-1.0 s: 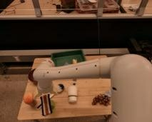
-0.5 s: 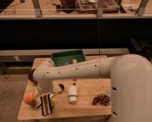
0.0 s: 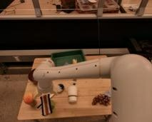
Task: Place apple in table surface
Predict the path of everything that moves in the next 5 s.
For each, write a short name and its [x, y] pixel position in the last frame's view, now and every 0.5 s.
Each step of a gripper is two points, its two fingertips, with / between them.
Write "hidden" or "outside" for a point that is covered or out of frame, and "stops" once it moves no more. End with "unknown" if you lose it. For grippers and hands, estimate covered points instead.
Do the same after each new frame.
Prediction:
red-orange apple: [29, 99] [29, 99] [29, 99] [29, 99] [29, 99] [29, 99] [29, 99] [29, 99] [30, 98] [32, 96] [34, 89]
robot's right gripper: [54, 94]/[35, 98] [54, 94]/[35, 98] [54, 94]/[35, 98] [53, 90]/[34, 95] [49, 85]/[29, 91] [40, 87]/[20, 95] [39, 91]/[20, 99] [37, 93]/[22, 101] [34, 95]/[24, 100] [34, 93]/[24, 98] [35, 90]/[24, 94]

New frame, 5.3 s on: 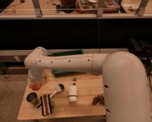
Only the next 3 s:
red-orange apple: [36, 86] [43, 82] [49, 79] [51, 83] [51, 85] stops
robot's right gripper: [41, 84]/[30, 87] [49, 78]/[39, 79] [54, 78]/[45, 79] [54, 82]/[46, 83] [56, 83]/[43, 84] [56, 84]/[41, 85] [56, 83]/[41, 84]

